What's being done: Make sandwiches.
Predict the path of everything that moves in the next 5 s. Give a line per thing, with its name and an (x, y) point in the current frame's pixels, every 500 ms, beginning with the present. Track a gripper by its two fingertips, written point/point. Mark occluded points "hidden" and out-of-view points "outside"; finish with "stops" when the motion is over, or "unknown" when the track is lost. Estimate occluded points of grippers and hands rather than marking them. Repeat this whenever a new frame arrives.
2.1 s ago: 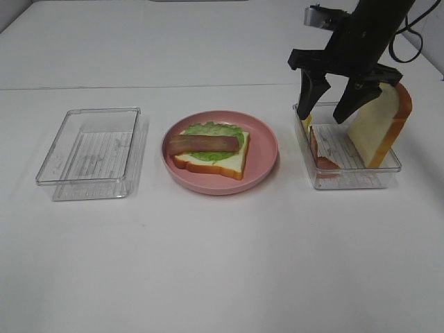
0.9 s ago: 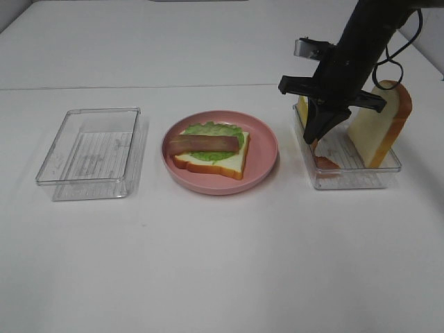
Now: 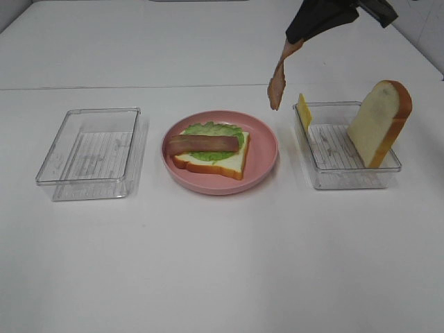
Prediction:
bacon strip: (280, 75) (200, 93) (186, 110) (195, 127) (218, 144) (221, 146) stops
black robot gripper: (287, 40)/(291, 44) (202, 61)/(205, 65) (194, 96)/(197, 100) (201, 115)/(212, 119) (215, 122)/(237, 129) (238, 95)/(281, 98) (271, 69)/(318, 63) (277, 95)/(313, 90) (281, 108)/(314, 103) (281, 110)/(312, 105) (283, 109)/(314, 107)

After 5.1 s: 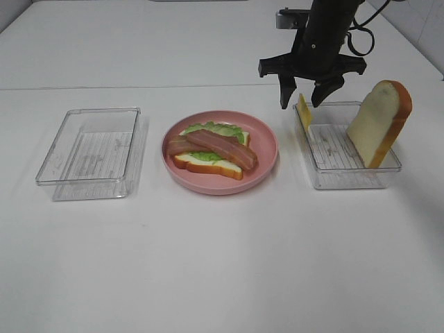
yellow cheese slice: (305, 115) (305, 115) (304, 114) (294, 102) (244, 87) (187, 121) (207, 133) (213, 140) (217, 144) stops
black robot gripper: (284, 109)/(315, 107) (291, 113)/(308, 112) (298, 114)/(303, 114) (294, 89)/(298, 88) (245, 77)/(248, 79) (186, 110)/(190, 113) (220, 125)/(223, 127) (228, 105)/(255, 107) (255, 92)/(296, 95) (309, 91)/(352, 93) (363, 89)/(407, 90)

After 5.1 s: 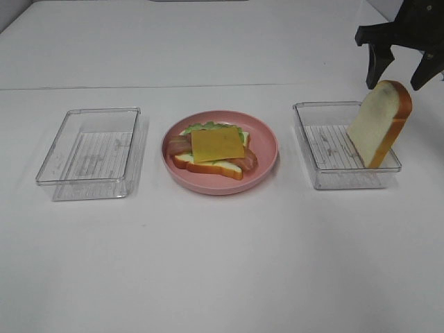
white bread slice: (380, 123) (376, 121) (362, 85) (310, 59) (261, 79) (223, 109) (209, 128) (213, 135) stops
black robot gripper: (370, 89)/(415, 90) (380, 106)/(402, 102) (371, 69)/(393, 64) (324, 41)/(346, 39) (276, 63)/(296, 63) (238, 94)/(256, 96) (218, 114)/(247, 126) (241, 115)/(284, 126) outside outside outside

